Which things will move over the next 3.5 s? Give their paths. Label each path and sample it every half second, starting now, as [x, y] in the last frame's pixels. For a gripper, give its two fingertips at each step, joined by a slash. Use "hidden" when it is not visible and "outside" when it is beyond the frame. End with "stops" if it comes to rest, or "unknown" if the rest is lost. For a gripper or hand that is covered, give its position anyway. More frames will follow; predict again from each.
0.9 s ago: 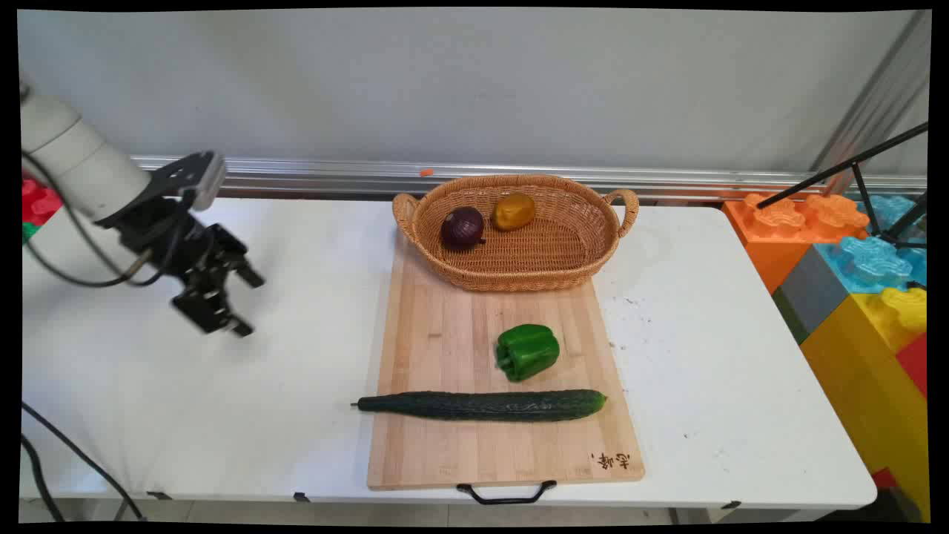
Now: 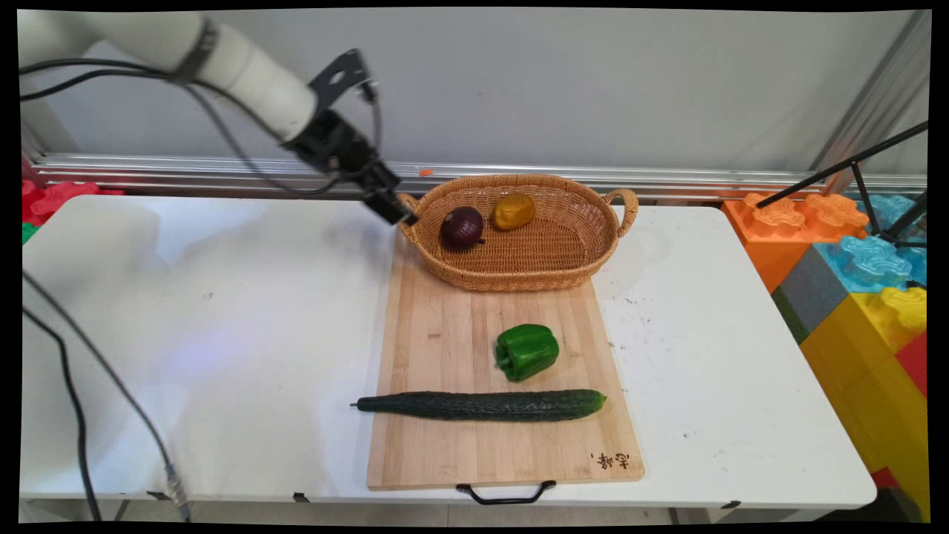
yellow potato: [513, 212] [513, 212] [514, 210] [518, 204] [522, 199] [515, 208] [498, 236] [482, 261]
robot gripper: [412, 221]/[397, 182] [468, 206]/[453, 172] [506, 199]/[491, 169] [517, 202]/[503, 175] [528, 206]/[515, 181] [524, 221]/[513, 195] [504, 251]/[495, 220] [485, 279]/[477, 243]

